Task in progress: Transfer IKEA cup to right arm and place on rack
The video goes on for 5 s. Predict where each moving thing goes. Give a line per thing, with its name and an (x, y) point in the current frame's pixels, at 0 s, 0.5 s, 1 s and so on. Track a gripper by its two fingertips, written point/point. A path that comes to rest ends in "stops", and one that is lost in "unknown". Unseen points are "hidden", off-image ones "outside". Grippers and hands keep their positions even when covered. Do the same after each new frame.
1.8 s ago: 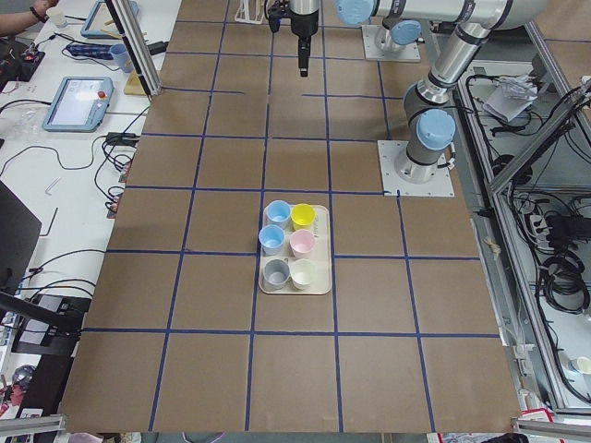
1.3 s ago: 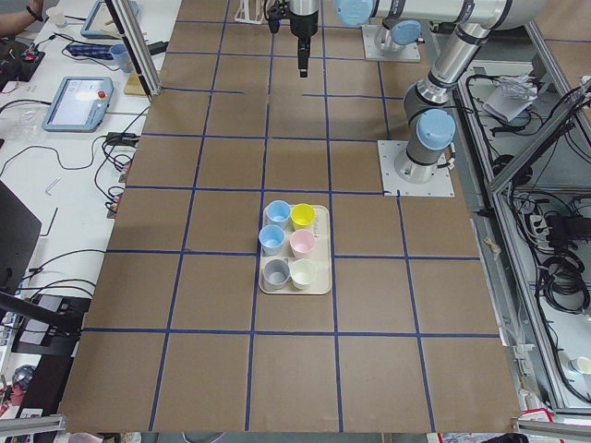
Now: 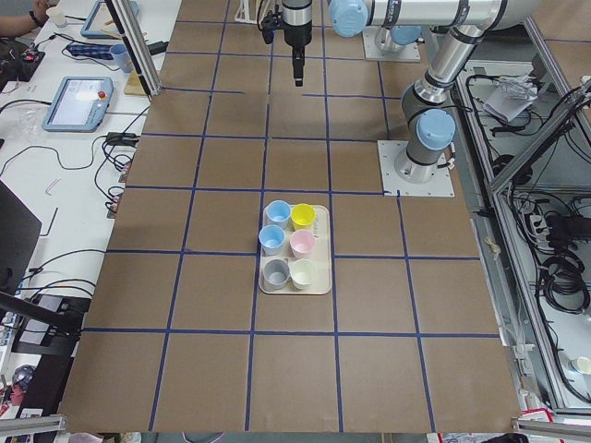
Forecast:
robot's left gripper: (300, 85)/(300, 67) (288, 114)/(290, 93) (277, 146)/(285, 124) (266, 173)/(280, 152) (261, 199)/(276, 180) (261, 205)/(277, 186) (260, 211)/(278, 193) (262, 220)/(279, 200) (264, 224)/(281, 205) (266, 225)/(281, 210) (265, 227)/(280, 212)

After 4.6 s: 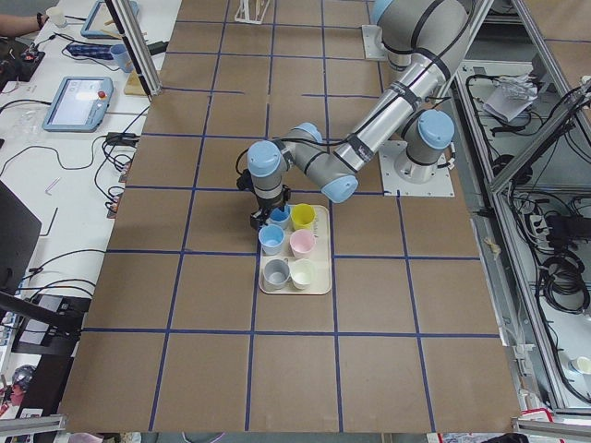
light blue cup: (278, 215) (278, 215) (278, 215) (278, 215) (278, 215) (279, 216) (278, 208) (274, 188) (264, 130) (258, 90) hidden
robot's left gripper: (266, 226)/(281, 211) (265, 226)/(280, 211) (264, 224)/(281, 211) (261, 220)/(279, 208) (262, 222)/(280, 211) (264, 224)/(280, 214) (272, 218)/(273, 218) (264, 191)/(265, 190) (255, 139)/(255, 138) (251, 85)/(251, 84) (256, 42)/(256, 41)

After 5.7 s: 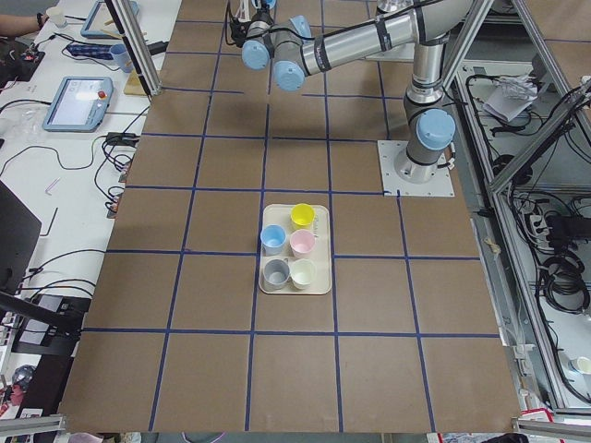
robot's left gripper: (267, 6)/(267, 5) outside outside outside outside outside outside outside outside outside (278, 8)/outside

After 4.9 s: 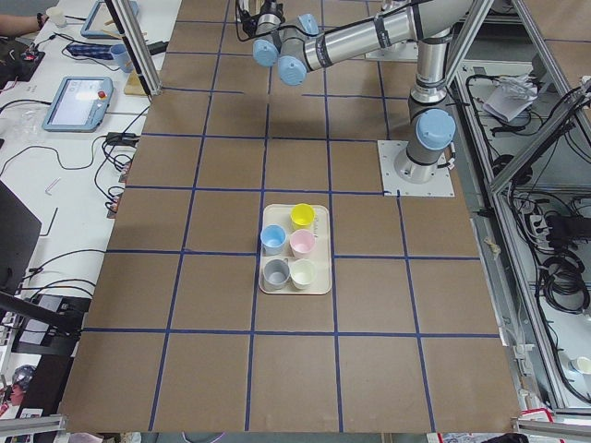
robot's left gripper: (279, 4)/outside (271, 38)/(261, 11) (256, 67)/(248, 42) (261, 87)/(259, 67) (281, 89)/(281, 71) (286, 87)/(288, 69) (287, 87)/(290, 69) stops

